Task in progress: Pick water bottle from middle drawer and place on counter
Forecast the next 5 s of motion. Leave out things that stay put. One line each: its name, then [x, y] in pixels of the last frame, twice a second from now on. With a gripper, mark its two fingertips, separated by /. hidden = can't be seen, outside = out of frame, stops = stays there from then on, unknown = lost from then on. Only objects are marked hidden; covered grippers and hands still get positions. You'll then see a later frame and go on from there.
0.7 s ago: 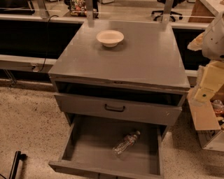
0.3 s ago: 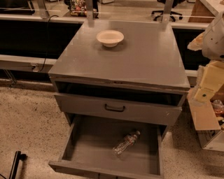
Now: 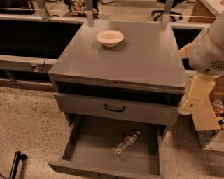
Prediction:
robot gripper with yellow fingers: [178, 54]/[183, 113] [161, 72]/[174, 132] [139, 86]/[155, 143] [136, 112]/[162, 158] [130, 122]/[161, 162] [124, 127]/[155, 161] [117, 136]/[147, 161] [115, 138]/[143, 162] [113, 139]/[139, 162] [116, 141]/[134, 158] [120, 142]/[131, 153]

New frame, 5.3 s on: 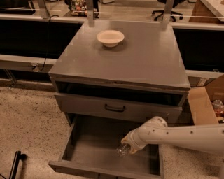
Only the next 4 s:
clear plastic water bottle: [131, 143] [127, 141] [123, 140] [137, 119] [171, 86] [168, 72] [147, 69] [124, 64] [114, 62]
robot gripper with yellow fingers: [121, 142]/[132, 153] [118, 140]/[129, 152] [114, 138]/[127, 151] [126, 117]/[139, 130] [158, 83]/[171, 98] [155, 69]/[169, 85] [137, 66]/[149, 83] [114, 61]/[127, 78] [103, 59]/[117, 76]

